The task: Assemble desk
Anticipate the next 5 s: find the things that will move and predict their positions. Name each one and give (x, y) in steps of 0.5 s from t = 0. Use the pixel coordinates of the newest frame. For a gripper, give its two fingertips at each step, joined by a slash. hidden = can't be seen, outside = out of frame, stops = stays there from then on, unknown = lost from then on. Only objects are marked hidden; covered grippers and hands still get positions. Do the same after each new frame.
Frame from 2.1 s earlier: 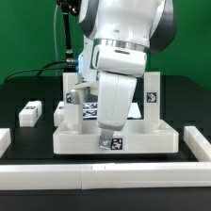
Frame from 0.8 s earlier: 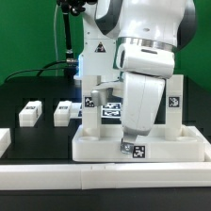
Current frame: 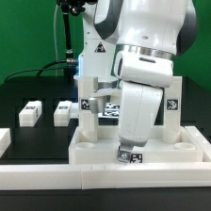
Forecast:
gripper: (123, 158)/(123, 157) (123, 162)/(123, 157) (123, 166)/(122, 154) (122, 166)/(121, 154) (91, 115)/(99, 106) (83, 110)/(104, 106) (19, 81)/(59, 82) (3, 77)/(46, 80) (3, 84)/(41, 87) (3, 92)/(28, 94) (10, 97)/(33, 98)

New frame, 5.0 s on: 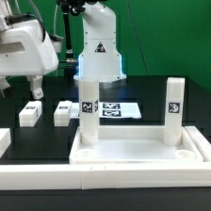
gripper: (10, 97)/(33, 98) (12, 91)/(38, 94) (15, 93)/(39, 93) (18, 94)/(42, 95) (32, 97)/(56, 97) (35, 99)/(58, 99) (44, 106)/(67, 108) (48, 110)/(71, 112) (51, 114)/(74, 116) (51, 113)/(73, 116) (57, 114)/(67, 115)

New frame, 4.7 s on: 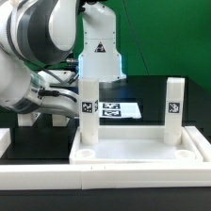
white desk leg: (62, 114) (63, 115) (63, 115) (68, 71) (91, 37) (100, 45) (111, 37) (140, 45) (169, 53) (173, 73) (183, 85)
gripper: (55, 114)/(69, 115) (57, 114)/(67, 115) (57, 114)/(67, 115) (57, 70)/(67, 69) (80, 34)/(92, 32) (90, 41)/(103, 39) (102, 29)/(117, 26) (129, 37)/(147, 35) (159, 42)/(179, 38) (162, 63)/(182, 62) (173, 69)/(194, 69)

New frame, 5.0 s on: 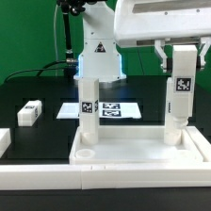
white desk leg: (183, 85) (186, 100) (189, 109) (191, 114) (193, 118) stops
gripper: (173, 69)/(194, 69) (175, 83)/(195, 83) (180, 94)/(199, 94) (182, 98)/(201, 98) (185, 103)/(204, 103) (185, 104)/(203, 104) (174, 104)/outside (172, 104)/outside (172, 92)/outside (167, 82)/outside (167, 77)/outside

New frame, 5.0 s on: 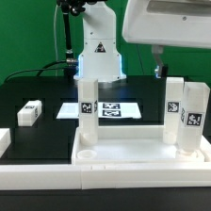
white desk leg: (193, 119) (193, 119) (193, 119) (193, 119) (192, 119) (192, 119) (193, 119) (193, 119) (193, 119) (190, 119) (188, 118)
gripper: (167, 77)/outside (182, 86)/outside (182, 95)/outside (189, 96)/(209, 98) (184, 96)/(202, 98) (183, 96)/(195, 100) (187, 95)/(193, 99) (176, 92)/(196, 101) (165, 96)/(201, 104) (177, 90)/outside (172, 91)/outside

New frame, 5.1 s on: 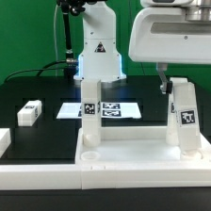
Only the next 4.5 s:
white desk top with two legs: (139, 141) (139, 141) (138, 141) (134, 139) (138, 141) stops
white desk leg: (187, 118) (187, 118) (187, 118) (188, 117) (196, 119) (199, 120) (197, 119) (197, 118) (197, 118) (198, 119)
gripper: (172, 92)/outside (167, 96)/outside (171, 97)/(208, 98) (180, 96)/(199, 98) (180, 106)/(185, 108) (186, 110)/(189, 111) (186, 98)/outside (186, 98)/outside (189, 99)/outside (199, 100)/outside

